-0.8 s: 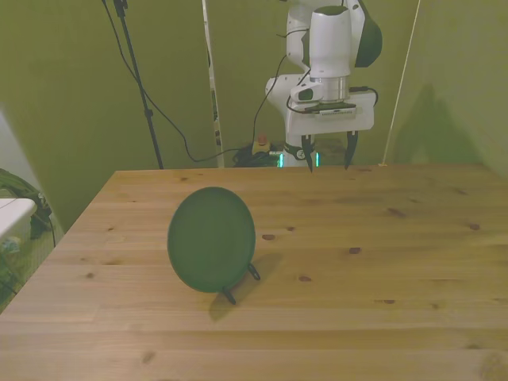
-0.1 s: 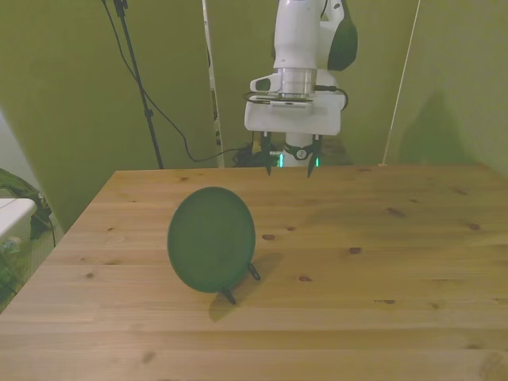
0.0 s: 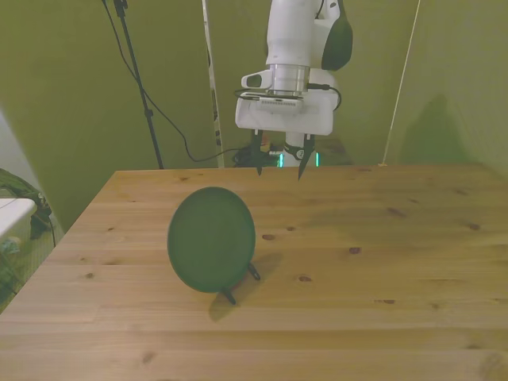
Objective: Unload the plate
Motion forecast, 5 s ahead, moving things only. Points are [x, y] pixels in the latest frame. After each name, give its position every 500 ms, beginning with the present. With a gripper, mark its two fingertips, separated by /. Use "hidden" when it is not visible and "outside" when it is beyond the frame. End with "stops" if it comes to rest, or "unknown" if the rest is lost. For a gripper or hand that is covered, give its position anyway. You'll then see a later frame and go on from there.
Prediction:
green plate: [211, 240] [211, 240] [211, 240] [211, 240] [211, 240] [211, 240] [211, 240] [211, 238] [214, 235] [221, 229] [269, 211]
black wire plate stand: [218, 262] [218, 262] [218, 262] [218, 262] [218, 262] [218, 262] [218, 262] [220, 260] [225, 258] [230, 258] [230, 259]
gripper: [262, 173]/[298, 177] [263, 180]/[301, 188] [241, 152]/[278, 163] [203, 163]/[235, 179] [190, 172]/[221, 193] [185, 177]/[213, 199] [184, 178]/[212, 200] [188, 182]/[204, 195] [193, 188]/[198, 191] [195, 186]/[195, 186] [250, 165]/[250, 165]

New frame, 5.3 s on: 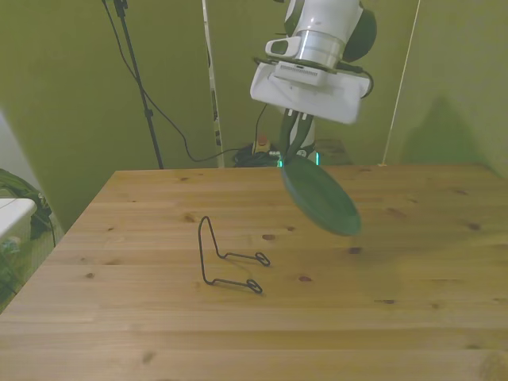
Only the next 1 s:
green plate: [321, 195] [335, 202] [330, 213]
gripper: [293, 160]/[293, 160] [301, 178]/[301, 178] [290, 199]/[290, 199]

